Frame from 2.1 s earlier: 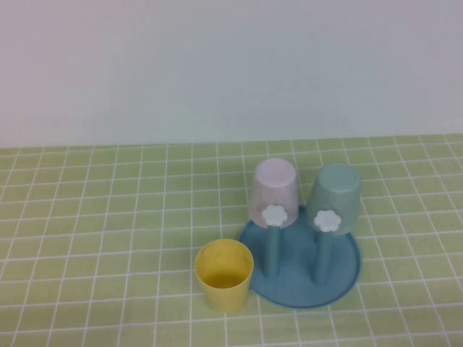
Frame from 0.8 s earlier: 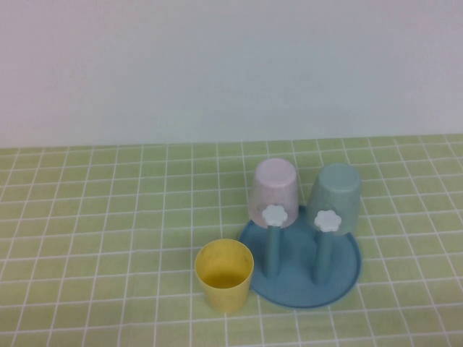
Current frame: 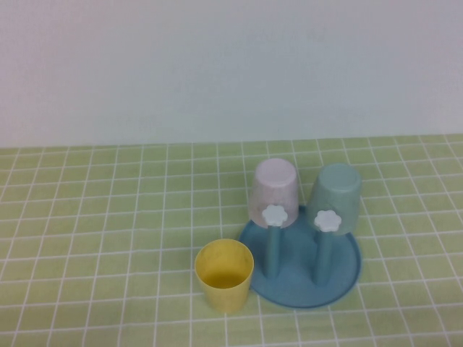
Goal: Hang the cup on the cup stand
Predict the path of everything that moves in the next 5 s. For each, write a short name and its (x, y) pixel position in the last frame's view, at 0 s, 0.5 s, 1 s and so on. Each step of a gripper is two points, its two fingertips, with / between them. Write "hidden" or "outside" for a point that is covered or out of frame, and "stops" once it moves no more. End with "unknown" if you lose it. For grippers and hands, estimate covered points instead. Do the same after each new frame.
robot's left gripper: outside outside outside outside outside outside outside (72, 277)/(72, 277) (115, 199)/(120, 201) (187, 202)/(210, 223) (211, 248)/(223, 260)

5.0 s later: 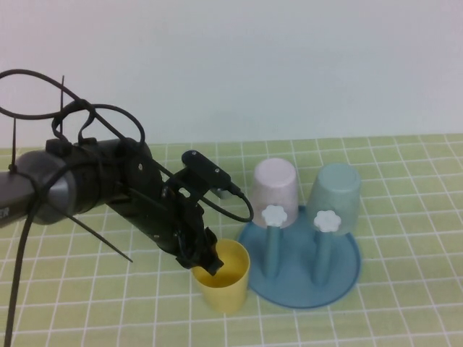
yellow plastic cup: (221, 275) (230, 231) (319, 100) (447, 143) hidden hidden hidden (461, 201) hidden hidden (436, 108)
robot's left gripper: (211, 248)/(223, 260) (209, 228)/(209, 229) (317, 48)/(318, 49) outside outside outside outside outside outside outside outside

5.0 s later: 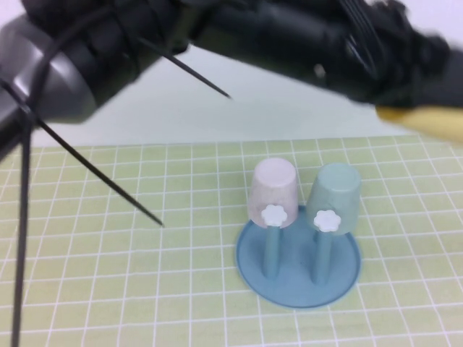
yellow plastic cup: (436, 108) (433, 48) (447, 9) hidden hidden hidden hidden hidden hidden (459, 148) (435, 189)
robot's left gripper: outside outside outside outside outside outside outside outside outside (215, 79)/(215, 79) (106, 143)/(107, 143)
robot's right gripper: outside outside outside outside outside outside outside outside outside outside (439, 182)/outside

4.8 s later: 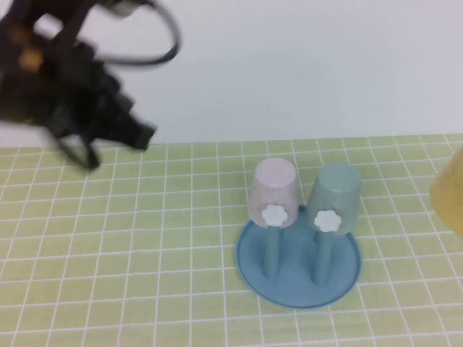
yellow plastic cup: (454, 192) (407, 184) (335, 183) (285, 186) (273, 201) (271, 222) (275, 234) stops
robot's left gripper: (130, 106)/(130, 106) (71, 194)/(72, 194) (56, 190)/(56, 190) (53, 181)/(53, 181) (50, 179)/(51, 179) (49, 186)/(49, 186) outside outside outside outside outside
robot's right gripper: outside (386, 170)/(415, 138) (314, 166)/(334, 135) (252, 181)/(270, 151) (249, 201)/(267, 171) (252, 219)/(272, 184) (252, 160)/(277, 127) (322, 64)/(323, 63) (356, 13)/(356, 13) outside outside

